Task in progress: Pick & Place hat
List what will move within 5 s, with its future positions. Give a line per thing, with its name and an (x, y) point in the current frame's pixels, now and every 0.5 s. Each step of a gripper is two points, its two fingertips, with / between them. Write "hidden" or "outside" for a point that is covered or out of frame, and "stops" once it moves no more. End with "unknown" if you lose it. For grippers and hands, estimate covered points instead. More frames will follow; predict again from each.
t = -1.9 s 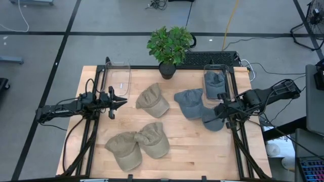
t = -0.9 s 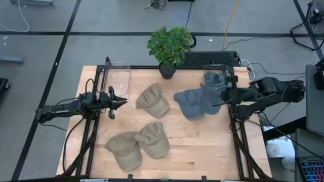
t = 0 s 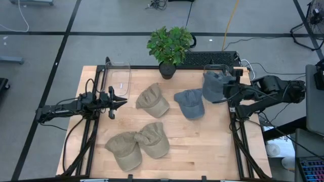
blue baseball cap: (216, 87) (219, 82) (220, 80) (221, 78) (218, 81) (216, 83) stops
robot's right gripper: (222, 85)/(222, 85) (228, 77)/(228, 77) (238, 67)/(238, 67) (230, 72)/(230, 72) (224, 77)/(224, 77) (221, 81)/(221, 81) (220, 84)/(220, 84) (221, 88)/(221, 88) (221, 86)/(221, 86) (219, 85)/(219, 85) (220, 83)/(220, 82)

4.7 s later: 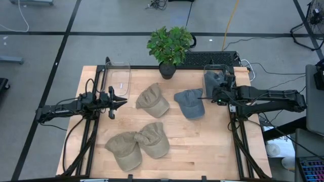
robot's right gripper: (220, 83)/(220, 83) (219, 84)/(220, 81) (211, 88)/(213, 84) (220, 80)/(220, 80) (218, 79)/(218, 79) (212, 81)/(212, 81) (219, 80)/(219, 80) (208, 86)/(208, 86) (226, 86)/(226, 86) (223, 86)/(223, 86) (222, 86)/(222, 86)

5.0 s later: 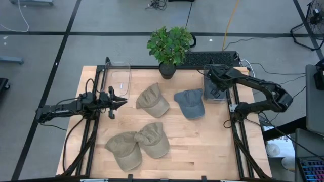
robot's right gripper: (222, 86)/(222, 86) (220, 82)/(220, 82) (210, 82)/(210, 82) (211, 84)/(211, 84) (210, 78)/(210, 78) (191, 98)/(191, 98) (198, 139)/(195, 133) (191, 144)/(190, 133) (194, 125)/(193, 117) (196, 117)/(196, 110) (196, 115)/(196, 107)

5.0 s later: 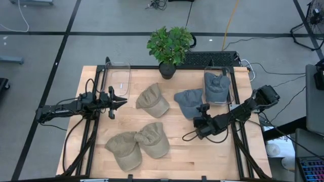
blue baseball cap: (190, 103) (190, 103) (189, 104) (188, 105) (187, 106) (186, 108) stops
robot's right gripper: (196, 115)/(196, 107) (195, 114)/(196, 108) (194, 114)/(195, 109) (193, 115)/(194, 110) (192, 119)/(193, 112) (190, 121)/(191, 114) (188, 124)/(189, 116) stops

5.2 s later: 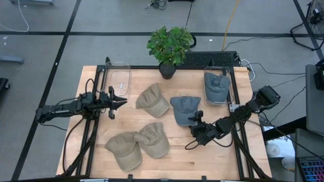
robot's right gripper: (188, 125)/(188, 118) (188, 125)/(188, 118) (188, 125)/(188, 118) (188, 124)/(188, 119) (188, 123)/(188, 120) (188, 120)/(188, 119) (188, 120)/(188, 119) (188, 120)/(188, 120) (188, 120)/(188, 120) (187, 120)/(187, 120) (188, 118)/(188, 117)

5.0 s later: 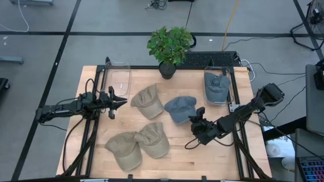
blue baseball cap: (181, 109) (182, 106) (184, 102) (186, 94) (190, 86) (197, 75) (203, 72) (209, 75) (214, 78) (217, 78) (217, 83)
robot's right gripper: (188, 118)/(188, 117) (191, 114)/(191, 114) (192, 109)/(192, 109) (194, 104)/(194, 104) (197, 97)/(197, 97) (206, 88)/(206, 88) (201, 91)/(201, 91) (213, 86)/(213, 86) (226, 75)/(226, 75) (226, 73)/(226, 73) (228, 85)/(228, 85)

